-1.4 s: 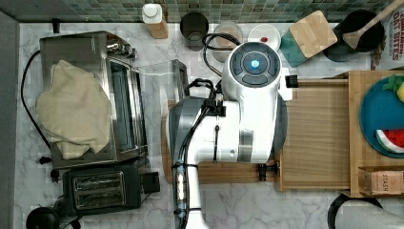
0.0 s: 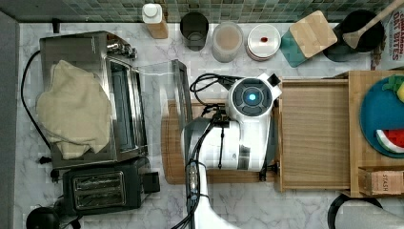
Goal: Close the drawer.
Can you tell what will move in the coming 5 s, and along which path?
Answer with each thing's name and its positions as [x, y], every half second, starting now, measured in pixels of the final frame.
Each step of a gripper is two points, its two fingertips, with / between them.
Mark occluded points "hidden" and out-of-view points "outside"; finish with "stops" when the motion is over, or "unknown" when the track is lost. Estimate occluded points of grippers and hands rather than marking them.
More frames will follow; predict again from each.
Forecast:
wooden drawer with black handle: [312, 134] [312, 134] [312, 134] [316, 134] [320, 134] [336, 134] [361, 134] [380, 133] stops
gripper: [242, 114]/[237, 113] [248, 118]/[243, 117] [256, 135]/[252, 134] [258, 132]/[253, 131] [263, 135]/[258, 135] [284, 137]/[278, 138] [313, 137]/[308, 137] [326, 136]/[321, 137] stops

